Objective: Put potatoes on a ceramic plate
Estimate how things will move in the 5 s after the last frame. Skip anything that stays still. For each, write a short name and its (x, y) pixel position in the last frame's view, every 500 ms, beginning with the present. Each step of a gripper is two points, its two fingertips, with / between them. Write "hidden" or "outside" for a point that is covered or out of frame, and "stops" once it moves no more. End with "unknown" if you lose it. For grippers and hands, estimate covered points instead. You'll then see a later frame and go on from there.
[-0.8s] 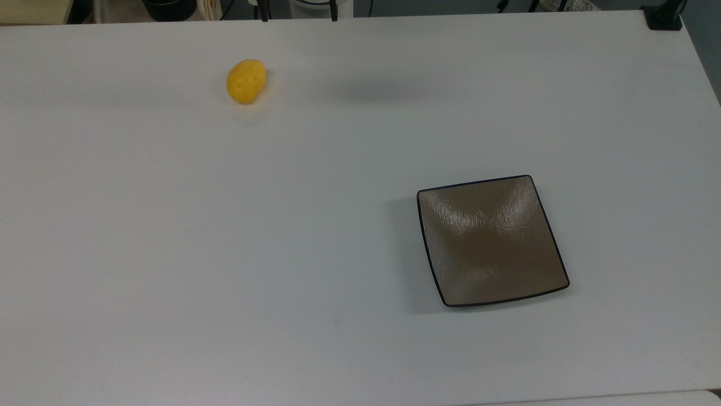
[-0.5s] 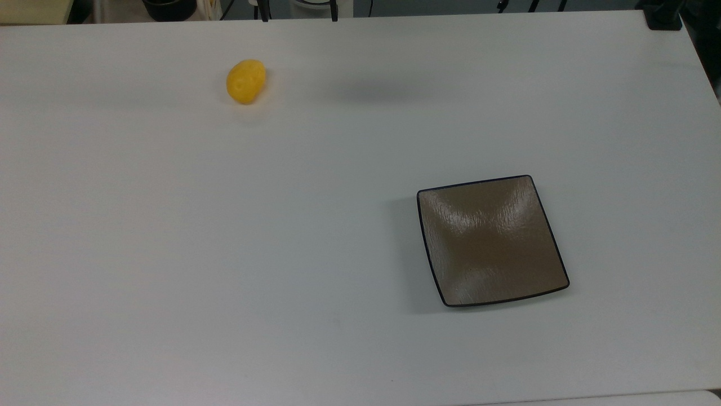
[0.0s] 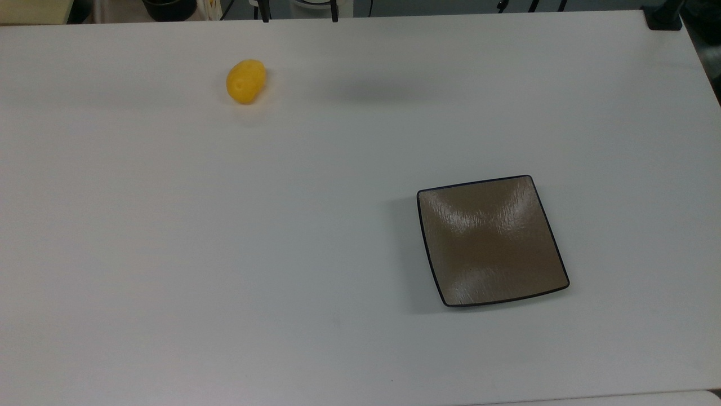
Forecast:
yellow potato: (247, 81) (247, 81) (247, 81) (247, 81) (247, 81) (247, 81) (247, 81) (247, 81) (242, 81) (237, 81) (234, 68)
gripper: (269, 19)/(332, 19) (274, 9)/(334, 3) outside (283, 13)/(333, 5) (286, 48)/(333, 42) (250, 61)/(297, 61) (234, 71)/(278, 74) (216, 68)/(260, 73) (214, 75)/(257, 81) (224, 81)/(253, 84) (220, 70)/(252, 73)

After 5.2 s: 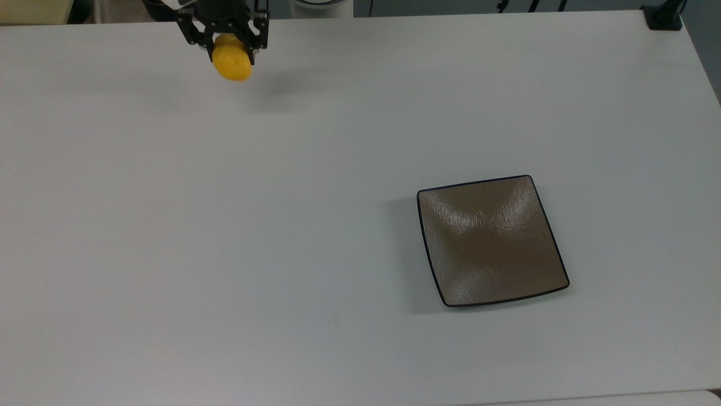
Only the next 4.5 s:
yellow potato: (232, 58) (264, 39) (358, 90) (448, 180) (481, 215) (492, 244) stops
gripper: (218, 59)/(252, 61) (249, 48)/(288, 46) (336, 99)/(377, 94) (425, 189)/(466, 182) (460, 227)/(497, 219) (459, 235)/(509, 223) (451, 217)/(508, 205) (373, 100)/(436, 95) outside (302, 3)/(364, 0)

